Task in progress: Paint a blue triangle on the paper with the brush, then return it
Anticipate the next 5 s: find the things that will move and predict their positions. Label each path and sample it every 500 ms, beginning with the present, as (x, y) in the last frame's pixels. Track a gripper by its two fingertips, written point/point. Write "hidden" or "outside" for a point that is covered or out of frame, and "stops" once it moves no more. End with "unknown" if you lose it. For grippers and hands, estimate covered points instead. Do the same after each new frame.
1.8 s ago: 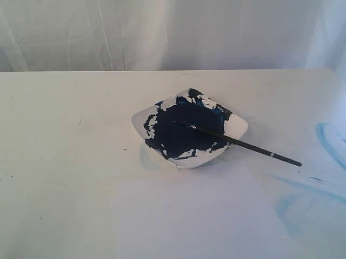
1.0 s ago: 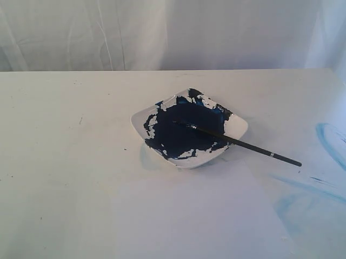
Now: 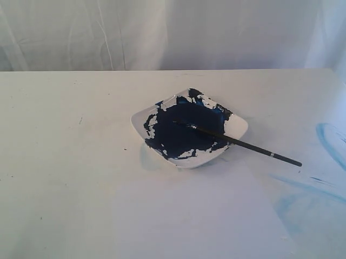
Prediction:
black paintbrush: (237, 143) (237, 143) (237, 143) (237, 143) (237, 143) (237, 143) (237, 143) (237, 143) (233, 139) (231, 123) (235, 59)
robot's right gripper: outside (295, 115)/(295, 115) (240, 155)/(240, 155) (243, 141)/(248, 152) (245, 131)/(251, 153) (250, 136)/(252, 157) (248, 133)/(249, 153) (249, 135)/(249, 152) (250, 146)/(250, 153) (258, 129)/(257, 135) (259, 32)/(261, 38)

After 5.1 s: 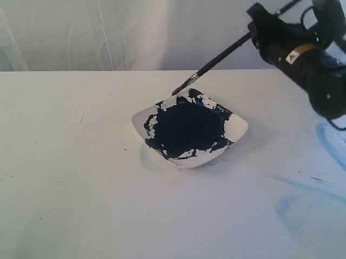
black paintbrush: (236, 46) (210, 49) (195, 64) (188, 42) (189, 53) (190, 57) (187, 56) (174, 37) (181, 52) (187, 65) (187, 69)
robot's left gripper: outside outside outside outside outside outside outside outside outside outside (105, 187)/(105, 187)
robot's right gripper: (249, 23)/(252, 27) (211, 14)/(216, 14) (189, 49)/(194, 49) (189, 7)/(194, 7) (183, 33)/(188, 32) (183, 33)/(188, 32) (180, 32)/(184, 30) outside (168, 20)/(171, 16) (169, 37)/(172, 32) (167, 40)/(169, 35)

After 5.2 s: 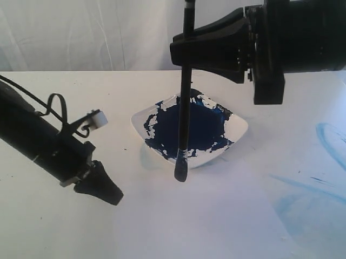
black paintbrush: (187, 71) (185, 78) (160, 96) (143, 117) (142, 127) (142, 133) (144, 135) (147, 139) (153, 141) (167, 131) (180, 121)
robot's left gripper: (119, 202)/(120, 202) (127, 205)/(128, 205) (123, 206)/(124, 206) (122, 210)/(123, 210) (118, 214)/(119, 215) stops
robot's right gripper: (168, 51)/(170, 45) (167, 59)/(169, 53) (141, 86)/(143, 80) (126, 109)/(127, 103) (126, 115)/(128, 109) (127, 122)/(129, 116) (128, 124)/(129, 118) (131, 130)/(132, 124) (135, 132)/(137, 127) (142, 127)/(144, 122) (160, 118)/(162, 113)

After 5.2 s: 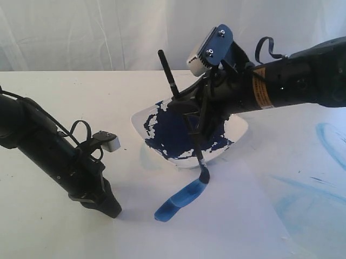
black paintbrush: (186, 117) (172, 99) (155, 110) (147, 136) (141, 130) (137, 141) (139, 138) (141, 136) (144, 144) (150, 146) (154, 146)
robot's right gripper: (168, 108)/(171, 102) (160, 82)/(164, 77) (126, 105)/(132, 99) (128, 127)/(133, 122) (125, 123)/(130, 118) (120, 130)/(126, 124) (127, 123)/(133, 118) (124, 124)/(129, 119) (126, 130)/(131, 125) (135, 140)/(141, 135) (137, 134)/(143, 129)

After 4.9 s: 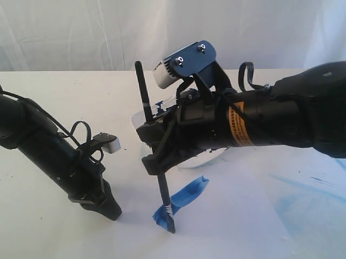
black paintbrush: (155, 147) (151, 139) (147, 135) (149, 141) (162, 149) (176, 152) (191, 156) (207, 162) (213, 167) (223, 169) (217, 146)
robot's right gripper: (137, 134)/(143, 130) (137, 128)/(143, 123) (128, 126)/(133, 121) (132, 136)/(137, 131) (147, 140)/(152, 136) (163, 141)/(169, 137) (180, 141)/(186, 137) (194, 149)/(200, 145) (201, 157)/(207, 153) (210, 164)/(216, 160) (211, 142)/(217, 138)

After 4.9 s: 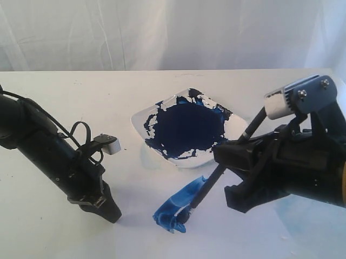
black paintbrush: (226, 161) (192, 103) (184, 111) (179, 124) (177, 133) (194, 120) (188, 129) (188, 137) (202, 147) (225, 136) (248, 125)
robot's right gripper: (213, 154)/(219, 150) (176, 95)/(182, 92) (175, 48)/(182, 45) (170, 96)/(176, 91) (164, 126)/(170, 121) (182, 116)/(185, 111) (175, 125)/(178, 120) (175, 129)/(178, 125) (190, 148)/(194, 144) (223, 152)/(227, 147) (242, 140)/(246, 136)

